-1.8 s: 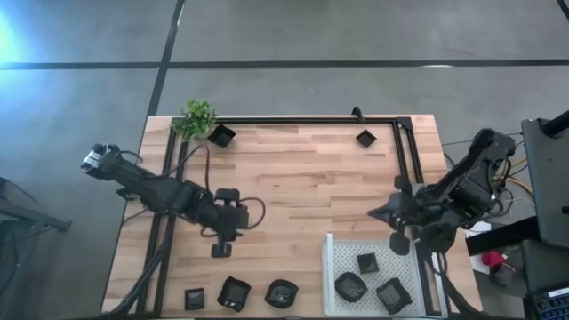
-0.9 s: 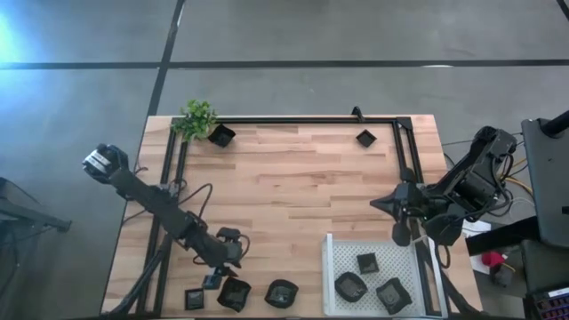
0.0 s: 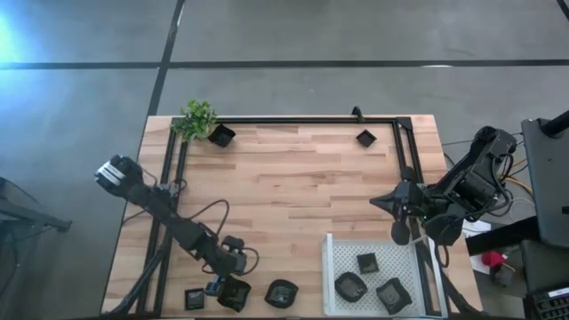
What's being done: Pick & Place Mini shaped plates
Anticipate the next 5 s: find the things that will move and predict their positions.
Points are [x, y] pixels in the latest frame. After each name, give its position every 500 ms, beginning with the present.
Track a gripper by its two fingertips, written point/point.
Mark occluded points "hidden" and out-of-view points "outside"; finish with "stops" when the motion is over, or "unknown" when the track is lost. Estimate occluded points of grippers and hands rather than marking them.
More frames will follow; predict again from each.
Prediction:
black flared square plate: [234, 294] [234, 294] [236, 294] [243, 292] [256, 248] [274, 199] [286, 169] [292, 162] [298, 162] stops
robot's left gripper: [238, 277]/[235, 284] [236, 280]/[235, 283] [236, 282]/[236, 282] [241, 279]/[241, 279] [250, 236]/[250, 236] [266, 194]/[266, 194] [273, 161]/[273, 161] [283, 158]/[283, 158] stops
robot's right gripper: [370, 201]/[370, 201] [370, 201]/[370, 201] [370, 200]/[370, 200] [370, 198]/[370, 197] [370, 188]/[370, 188] [367, 182]/[367, 182] [350, 170]/[350, 169] [327, 167]/[330, 163] [315, 165]/[317, 162] stops

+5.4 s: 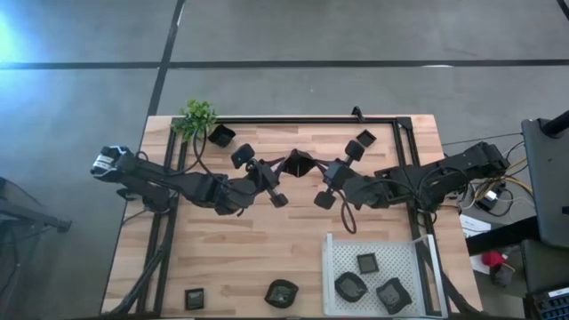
black flared square plate: [298, 163] [299, 164] [303, 157] [338, 193] [368, 244] [392, 280] [398, 290] stops
robot's left gripper: [284, 157]/[286, 160] [285, 160]/[289, 167] [286, 166]/[291, 173] [281, 163]/[286, 171] stops
robot's right gripper: [315, 161]/[315, 161] [316, 160]/[316, 160] [320, 153]/[320, 153] [350, 179]/[350, 179] [382, 236]/[382, 236] [389, 269]/[389, 269] [406, 280]/[406, 280] [400, 274]/[400, 274] stops

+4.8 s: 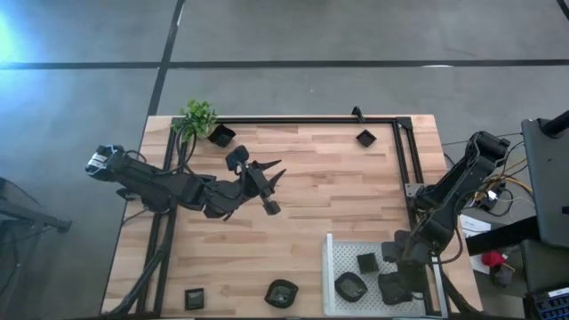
robot's left gripper: [281, 160]/[285, 168] [281, 160]/[285, 168] [281, 160]/[285, 168] [281, 160]/[285, 167] [281, 160]/[285, 167] [280, 162]/[285, 169] [279, 207]/[279, 215] [271, 239]/[270, 246] [271, 252]/[270, 258] [277, 259]/[276, 266] [283, 278]/[281, 285]
robot's right gripper: [400, 274]/[400, 274] [400, 274]/[400, 274] [400, 274]/[400, 273] [400, 276]/[399, 272] [399, 276]/[399, 273] [402, 277]/[402, 273] [386, 255]/[386, 252] [376, 233]/[376, 229] stops

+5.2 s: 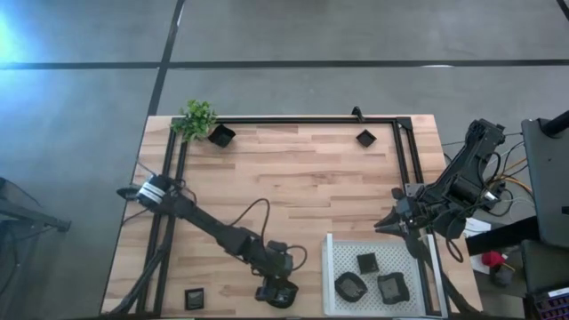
black rounded plate: [281, 293] [282, 292] [283, 294] [283, 296] [281, 293] [279, 289] [284, 277] [296, 216] [308, 172] [317, 164] [323, 167]
robot's left gripper: [285, 282]/[284, 288] [281, 278]/[279, 285] [281, 279]/[280, 285] [281, 283]/[281, 289] [281, 285]/[281, 290] [279, 284]/[279, 284] [282, 264]/[282, 264] [291, 204]/[291, 204] [300, 161]/[300, 161] [306, 156]/[306, 156] [315, 161]/[315, 161]
robot's right gripper: [376, 230]/[375, 227] [376, 230]/[375, 227] [376, 230]/[375, 227] [376, 230]/[375, 227] [376, 230]/[375, 227] [376, 230]/[375, 227] [376, 230]/[375, 227] [371, 211]/[371, 208] [371, 183]/[373, 180] [360, 173]/[364, 167] [341, 173]/[345, 169]

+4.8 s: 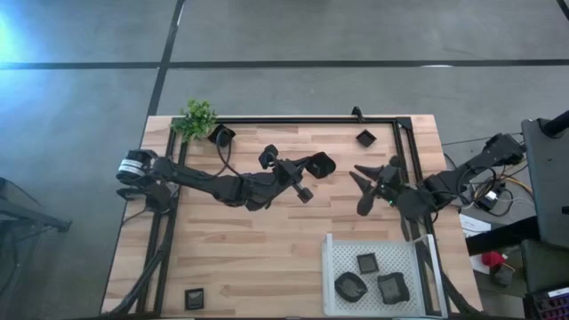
black rounded plate: [321, 165] [326, 169] [328, 169] [328, 171] [328, 174] [329, 178] [352, 218] [358, 246] [355, 264] [352, 283] [352, 285]
robot's left gripper: [309, 158]/[309, 158] [316, 160]/[316, 160] [318, 161]/[318, 161] [318, 162]/[318, 162] [317, 161]/[320, 166] [311, 168]/[315, 174] [300, 169]/[304, 174] [289, 171]/[293, 176] [287, 170]/[290, 176] [282, 167]/[286, 172] [281, 167]/[284, 173]
robot's right gripper: [352, 171]/[356, 166] [341, 170]/[344, 166] [340, 171]/[342, 168] [341, 168]/[342, 168] [341, 169]/[341, 169] [341, 169]/[341, 169] [355, 204]/[355, 204] [369, 244]/[369, 243] [356, 262]/[356, 262] [354, 268]/[354, 267] [353, 269]/[353, 269]

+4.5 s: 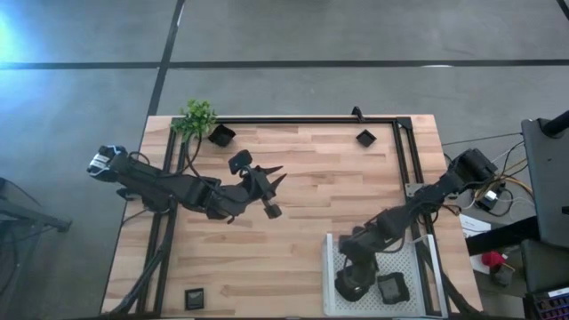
small black square plate: [195, 299] [195, 299] [195, 299] [195, 299] [195, 299] [195, 299] [195, 299] [195, 299] [195, 299] [200, 297] [208, 295]
robot's left gripper: [282, 166]/[286, 172] [281, 167]/[284, 173] [279, 173]/[282, 179] [241, 225]/[241, 231] [210, 262]/[208, 268] [199, 281]/[198, 287] [199, 284]/[198, 289] [200, 286]/[199, 292] [200, 287]/[199, 292] [196, 290]/[196, 292] [203, 294]/[203, 294]
robot's right gripper: [354, 268]/[354, 268] [352, 270]/[353, 269] [350, 275]/[350, 272] [360, 266]/[360, 263] [352, 236]/[351, 232] [349, 232]/[349, 229] stops

